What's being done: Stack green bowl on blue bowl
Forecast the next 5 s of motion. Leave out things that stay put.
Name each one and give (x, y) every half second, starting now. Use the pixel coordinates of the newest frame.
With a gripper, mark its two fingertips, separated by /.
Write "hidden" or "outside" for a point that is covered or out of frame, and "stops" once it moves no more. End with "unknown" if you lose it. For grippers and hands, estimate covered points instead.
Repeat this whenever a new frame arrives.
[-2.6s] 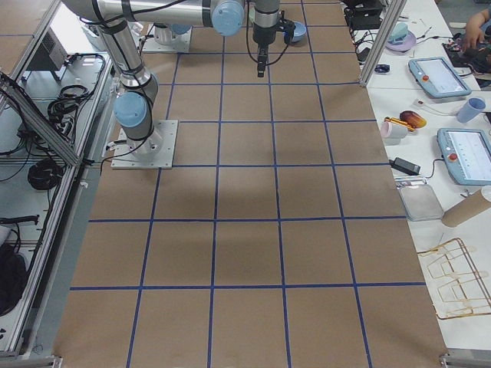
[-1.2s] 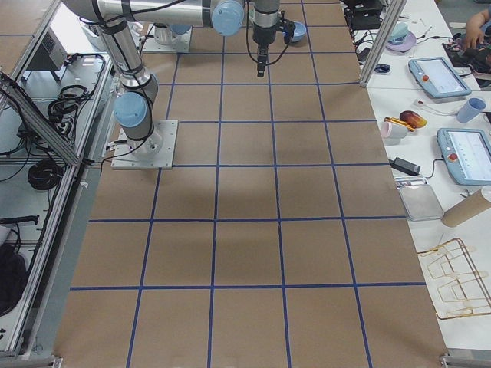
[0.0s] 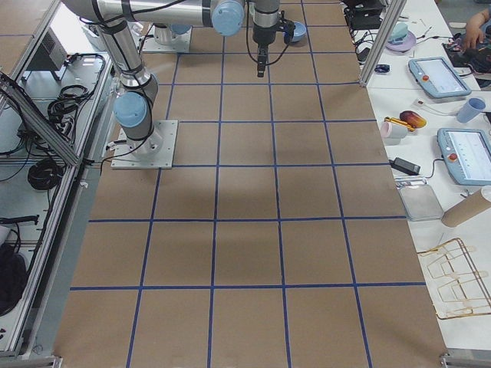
green bowl: hidden hidden hidden hidden (297, 9) (297, 13) (297, 18) (297, 22) (296, 25) stops
right gripper: outside outside outside outside (294, 9)/(292, 6) (294, 13)/(292, 10) (294, 17)/(292, 14) (294, 21)/(292, 18) (293, 22)/(291, 19) (295, 18)/(291, 13) outside

